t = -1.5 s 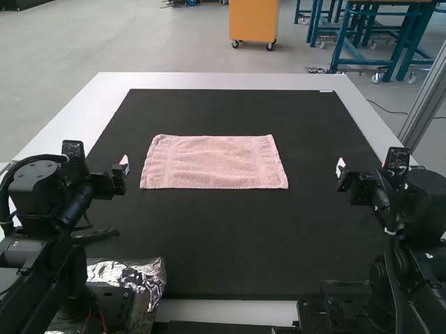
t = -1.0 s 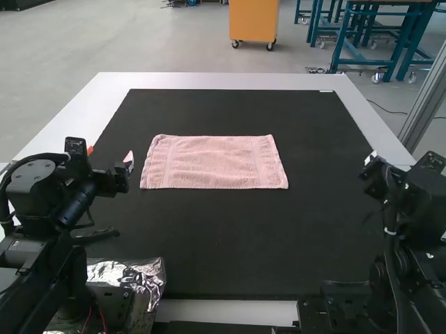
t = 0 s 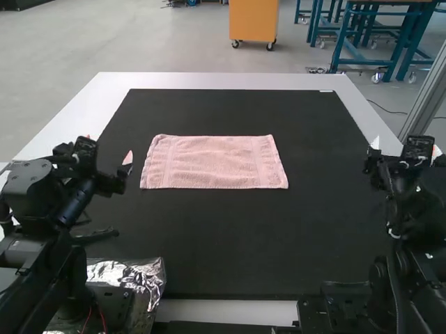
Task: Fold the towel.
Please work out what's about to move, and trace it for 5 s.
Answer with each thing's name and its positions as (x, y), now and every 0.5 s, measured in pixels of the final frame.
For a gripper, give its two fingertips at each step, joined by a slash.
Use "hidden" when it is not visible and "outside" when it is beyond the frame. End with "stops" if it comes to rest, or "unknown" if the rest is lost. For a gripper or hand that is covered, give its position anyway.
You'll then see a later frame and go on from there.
robot's left gripper: (87, 142)/(127, 154) (81, 137)/(123, 148) (63, 124)/(109, 133) (89, 114)/(126, 116) (119, 152)/(149, 152) (126, 137)/(154, 138) (130, 141)/(157, 142) (133, 143)/(159, 145) (135, 150)/(159, 152) (157, 152)/(157, 152) (153, 143)/(153, 143)
robot's right gripper: (382, 142)/(432, 144) (364, 156)/(407, 140) (371, 129)/(421, 112) (346, 103)/(384, 99) (292, 142)/(320, 139) (274, 145)/(298, 140) (267, 152)/(289, 146) (264, 147)/(285, 142) (264, 146)/(285, 141) (273, 148)/(273, 148) (274, 143)/(274, 143)

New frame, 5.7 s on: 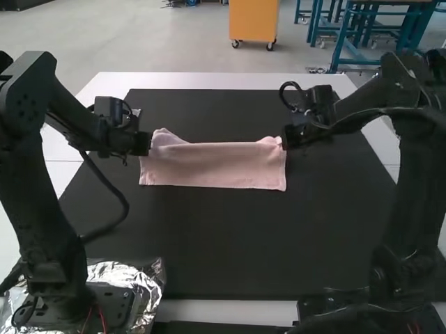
pink towel: (213, 163) (212, 168) (214, 177) (211, 177) (211, 177) (217, 176) (226, 174) (213, 174) (201, 175) (193, 174) (192, 175)
robot's left gripper: (149, 145)/(149, 145) (143, 153)/(143, 153) (142, 172)/(142, 172) (115, 166)/(143, 163) (112, 153)/(140, 150) (112, 154)/(140, 150) (111, 150)/(140, 146) (101, 144)/(131, 140) (90, 152)/(120, 148) (89, 156)/(120, 152) (89, 155)/(120, 152)
robot's right gripper: (282, 140)/(282, 140) (285, 154)/(285, 154) (286, 179)/(287, 179) (280, 168)/(304, 164) (272, 177)/(295, 171) (278, 181)/(284, 179) (295, 160)/(295, 160) (245, 157)/(245, 157) (200, 166)/(200, 166) (177, 163)/(177, 163) (146, 169)/(164, 159)

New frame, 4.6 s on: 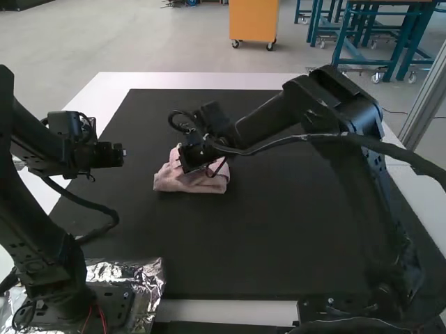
robot's left gripper: (89, 155)/(120, 152) (89, 155)/(120, 152) (87, 148)/(118, 146) (74, 143)/(108, 142) (81, 124)/(116, 126) (81, 94)/(119, 96) (51, 48)/(100, 52) (16, 39)/(75, 44) (8, 59)/(68, 63) (41, 105)/(91, 105) (54, 147)/(99, 144)
robot's right gripper: (174, 164)/(175, 163) (145, 161)/(160, 153) (180, 146)/(180, 146) (183, 167)/(183, 167) (183, 176)/(183, 176) (209, 82)/(233, 79) outside outside outside (404, 86)/outside (363, 156)/(401, 164)

